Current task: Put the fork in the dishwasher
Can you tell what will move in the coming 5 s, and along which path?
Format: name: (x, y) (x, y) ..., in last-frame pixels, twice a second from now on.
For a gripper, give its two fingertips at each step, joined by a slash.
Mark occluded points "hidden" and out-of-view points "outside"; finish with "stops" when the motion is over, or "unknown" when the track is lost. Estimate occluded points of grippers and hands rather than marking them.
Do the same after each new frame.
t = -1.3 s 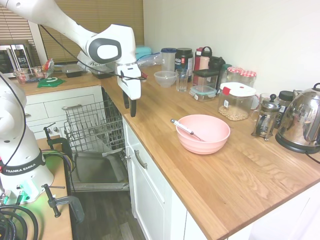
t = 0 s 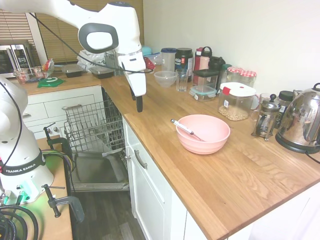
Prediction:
fork with white handle: (189, 131) (189, 131) (189, 131) (189, 131) (189, 131) (189, 131) (189, 131) (189, 130) (191, 131) (186, 120) (167, 108)
gripper: (141, 111)/(136, 100) (149, 104)/(145, 91) (180, 109)/(176, 94) (192, 121)/(190, 106) (191, 130)/(190, 115) (189, 138)/(188, 123) (190, 136)/(189, 125) (189, 133)/(189, 128) (190, 131)/(189, 130) (189, 127)/(189, 126) (169, 109)/(169, 108)

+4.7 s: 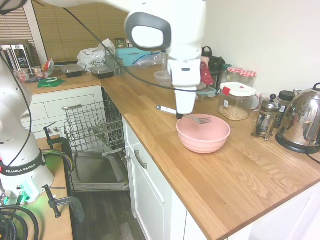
fork with white handle: (183, 115) (153, 102) (121, 89) (108, 94) (101, 99) (96, 106) (96, 115) (100, 120) (104, 124) (106, 127) (106, 129)
gripper: (182, 117)/(182, 116) (154, 102)/(154, 102) (121, 92)/(121, 92) (107, 95)/(107, 95) (104, 99)/(104, 99) (97, 104)/(97, 104) (93, 116)/(93, 117) (95, 122)/(95, 122) (104, 128)/(104, 128) (105, 129)/(105, 129) (105, 125)/(104, 127)

